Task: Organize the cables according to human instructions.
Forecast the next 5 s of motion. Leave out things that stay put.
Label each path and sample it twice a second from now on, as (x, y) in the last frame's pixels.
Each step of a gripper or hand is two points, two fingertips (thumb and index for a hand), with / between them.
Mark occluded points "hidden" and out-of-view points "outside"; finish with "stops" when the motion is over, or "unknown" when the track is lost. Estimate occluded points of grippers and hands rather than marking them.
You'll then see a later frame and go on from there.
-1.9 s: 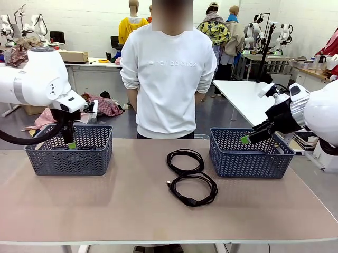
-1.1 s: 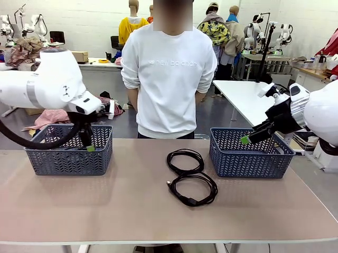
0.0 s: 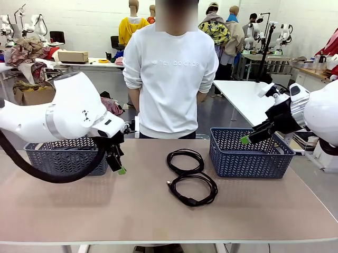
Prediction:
hand on the right: outside outside (196, 135)/(201, 140) (229, 113)/(235, 122) (230, 118)/(237, 127) (232, 123)/(240, 132) (232, 124)/(239, 133) (231, 124)/(238, 133) outside outside outside
robot's right gripper: (252, 132)/(241, 141) (252, 132)/(241, 141) (252, 132)/(241, 141) (252, 132)/(241, 141) (252, 132)/(241, 141) (252, 132)/(240, 142) (237, 141)/(225, 151) (214, 149)/(201, 158) (210, 153)/(197, 162) (210, 152)/(197, 162) (201, 165)/(187, 174)

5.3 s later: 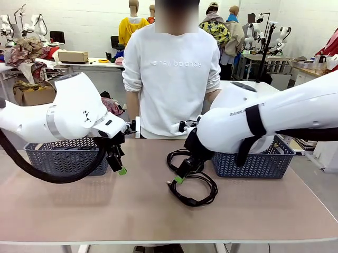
coiled black USB cable: (193, 190) (193, 190) (193, 190) (193, 190) (193, 190) (193, 190) (192, 189) (190, 188) (198, 175) (207, 159) (229, 141)
robot's right gripper: (192, 173)/(178, 182) (188, 183)/(174, 193) (186, 191)/(172, 201) (188, 191)/(174, 202) (188, 191)/(173, 202) (185, 194)/(176, 201) (180, 197)/(178, 199) (179, 199)/(178, 200) (181, 191)/(180, 193) (201, 172)/(200, 173) (231, 153)/(231, 154)

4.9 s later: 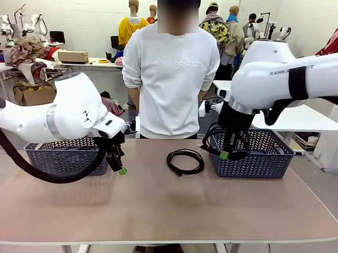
coiled black USB cable: (226, 142) (241, 138) (246, 135) (247, 135) (247, 135) (247, 134) (245, 138) (243, 147) (242, 154) stops
robot's right gripper: (225, 155)/(225, 157) (244, 150)/(244, 151) (246, 149)/(246, 151) (246, 149)/(246, 150) (246, 149)/(246, 150) (247, 148)/(248, 149) (245, 151)/(246, 152) (243, 148)/(245, 153) (245, 140)/(248, 151) stops

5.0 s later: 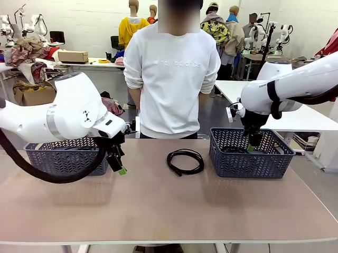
hand on the right: outside outside outside outside outside outside (203, 131)/(209, 136) (222, 119)/(229, 127) (230, 116)/(237, 125) (231, 120)/(238, 129) (231, 122)/(237, 132)
robot's right gripper: (244, 138)/(249, 151) (245, 136)/(249, 149) (248, 129)/(249, 141) (238, 137)/(237, 150) (229, 147)/(227, 163) (229, 149)/(227, 165) (229, 149)/(227, 165) (229, 149)/(227, 165) (229, 149)/(227, 165) (225, 147)/(221, 161) (211, 147)/(199, 157)

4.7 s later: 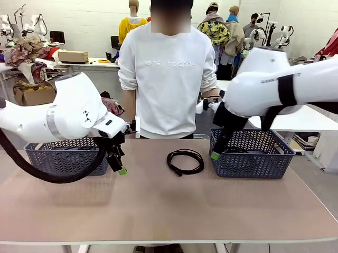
robot's right gripper: (221, 145)/(213, 158) (203, 147)/(189, 156) (195, 145)/(179, 152) (195, 145)/(179, 152) (194, 146)/(178, 153) (186, 155)/(169, 160) (182, 161)/(165, 165) (180, 162)/(163, 166) (180, 163)/(163, 167) (178, 164)/(165, 168) (174, 168)/(169, 169)

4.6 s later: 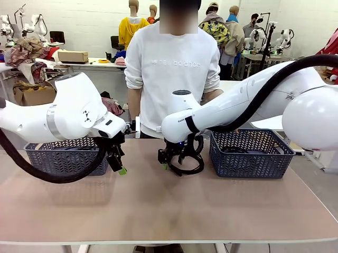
coiled black cable: (185, 162) (185, 160) (185, 158) (184, 151) (192, 132) (209, 123) (217, 120) (220, 120) (228, 123) (238, 129) (243, 135)
hand on the right: (231, 124)/(237, 133) outside outside outside (203, 134)/(206, 139) outside outside outside outside outside outside
robot's right gripper: (178, 165)/(166, 168) (172, 168)/(169, 169) (171, 168)/(169, 168) (172, 158)/(169, 159) (185, 139)/(184, 140) (211, 130)/(211, 132) (219, 131)/(219, 133) (218, 132)/(218, 133) (229, 133)/(229, 135) (240, 142)/(241, 143) (246, 146)/(247, 148)

